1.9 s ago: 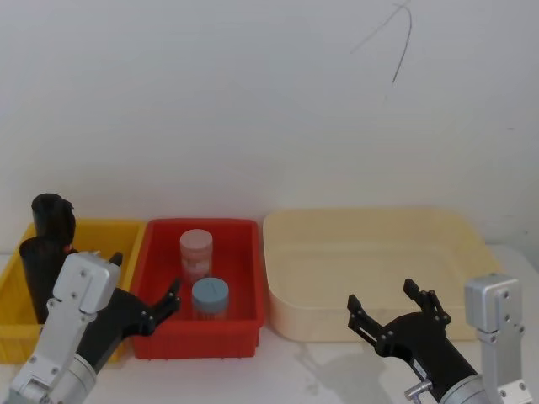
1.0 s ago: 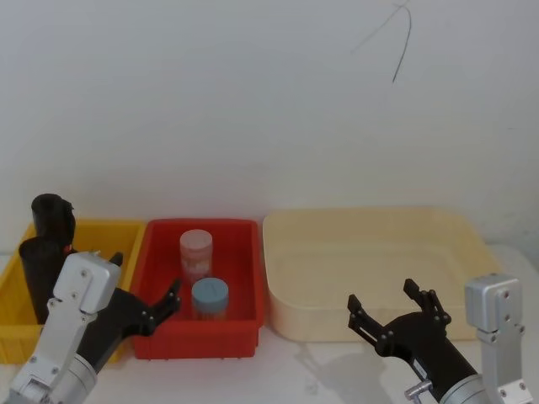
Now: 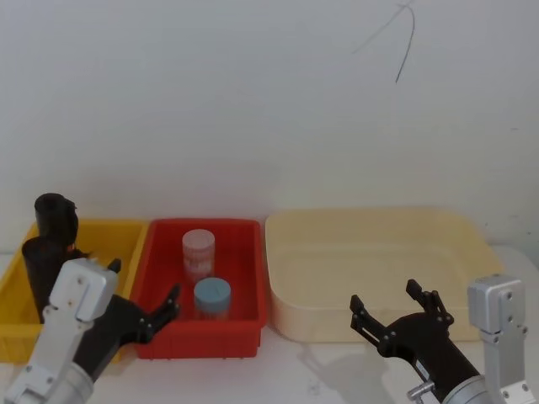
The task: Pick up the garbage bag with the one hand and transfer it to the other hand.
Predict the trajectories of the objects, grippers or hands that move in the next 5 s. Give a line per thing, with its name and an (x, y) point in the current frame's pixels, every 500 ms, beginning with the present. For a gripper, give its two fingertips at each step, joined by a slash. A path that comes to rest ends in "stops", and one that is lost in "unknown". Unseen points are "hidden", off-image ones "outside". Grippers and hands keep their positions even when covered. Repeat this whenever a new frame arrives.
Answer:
black garbage bag roll: (49, 286) (49, 286) (49, 286) (49, 286) (49, 286) (49, 286) (49, 286) (49, 281) (49, 252) (50, 198) (98, 196)
robot's left gripper: (124, 260)/(179, 288) (81, 298)/(140, 323) (26, 304)/(89, 322) outside/(56, 296) (9, 269)/(69, 284) (22, 255)/(80, 271) (37, 251)/(75, 262) (42, 251)/(71, 259) (39, 216)/(69, 225) (45, 153)/(75, 162) (96, 129)/(123, 140)
robot's right gripper: (354, 297)/(407, 281) (354, 297)/(407, 281) (354, 297)/(407, 281) (354, 297)/(407, 281) (354, 297)/(407, 281) (354, 297)/(407, 281) (354, 297)/(407, 281) (354, 296)/(407, 280) (333, 275)/(385, 254) (293, 245)/(341, 217) (249, 236)/(291, 200)

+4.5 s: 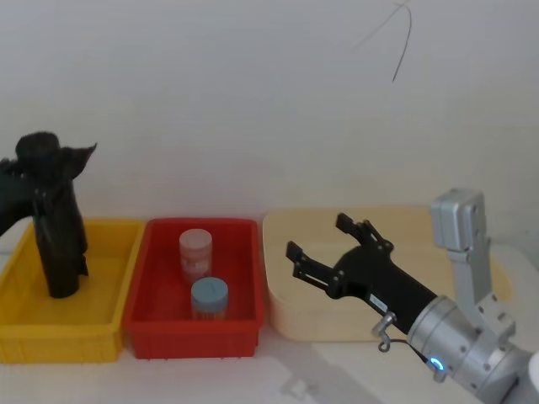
black garbage bag roll: (50, 198) (98, 196) (146, 195) (181, 198) (194, 209) (208, 220) (220, 230) (230, 237) (232, 240) (230, 241) (236, 232)
robot's left gripper: (45, 153)/(75, 162) (96, 129)/(123, 140) (153, 138)/(176, 153) (188, 154)/(209, 172) (209, 167)/(228, 185) (219, 174)/(237, 191) (233, 182)/(249, 198) (241, 188)/(256, 204) (243, 190)/(258, 206) (243, 191)/(258, 207) (237, 186)/(262, 213)
robot's right gripper: (293, 245)/(341, 217) (249, 236)/(291, 200) (222, 239)/(259, 202) (208, 246)/(243, 209) (201, 253)/(234, 218) (203, 262)/(234, 229) (201, 269)/(231, 238) (199, 270)/(229, 240) (198, 268)/(222, 243) (201, 263)/(217, 248) (207, 253)/(223, 238)

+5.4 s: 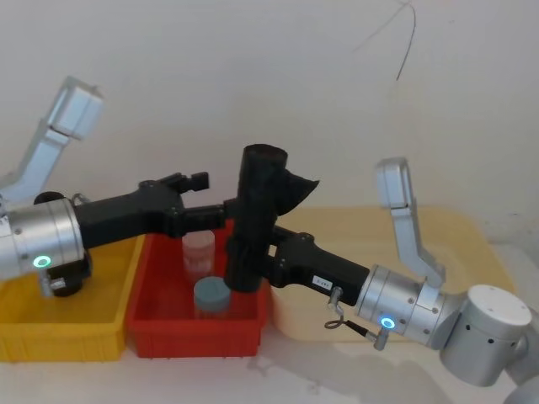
black garbage bag roll: (256, 217) (289, 212) (297, 217) (297, 238) (287, 272) stops
robot's left gripper: (214, 178)/(245, 206) (152, 163)/(187, 184) (110, 167)/(149, 184) (98, 180)/(142, 198) (95, 183)/(139, 202) stops
robot's right gripper: (226, 238)/(243, 224) (261, 231)/(279, 219) (282, 215)/(300, 203) (274, 196)/(304, 181) (273, 193)/(311, 177) (260, 192)/(297, 170) (215, 216)/(249, 184) (160, 248)/(190, 207) (136, 261)/(165, 217) (140, 278)/(167, 235) (156, 285)/(183, 246)

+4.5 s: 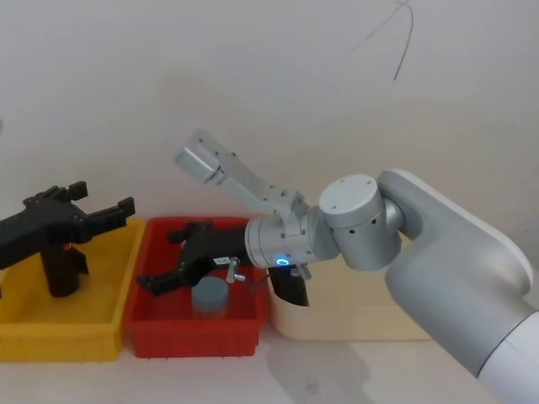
black garbage bag roll: (289, 274) (290, 274) (292, 274) (295, 273) (303, 273) stops
toothpick jar with blue lid: (211, 303) (211, 303) (211, 303) (212, 303) (213, 298) (218, 269) (238, 235) (274, 240) (310, 245) (330, 249) (329, 252)
robot's right gripper: (140, 278)/(167, 235) (156, 285)/(183, 246) (176, 299)/(203, 262) (190, 304)/(214, 269) (197, 297)/(214, 273) (195, 270)/(213, 246) (223, 192)/(244, 170) (283, 163)/(305, 143) (288, 174)/(320, 144) (247, 179)/(282, 149) (186, 181)/(230, 152)

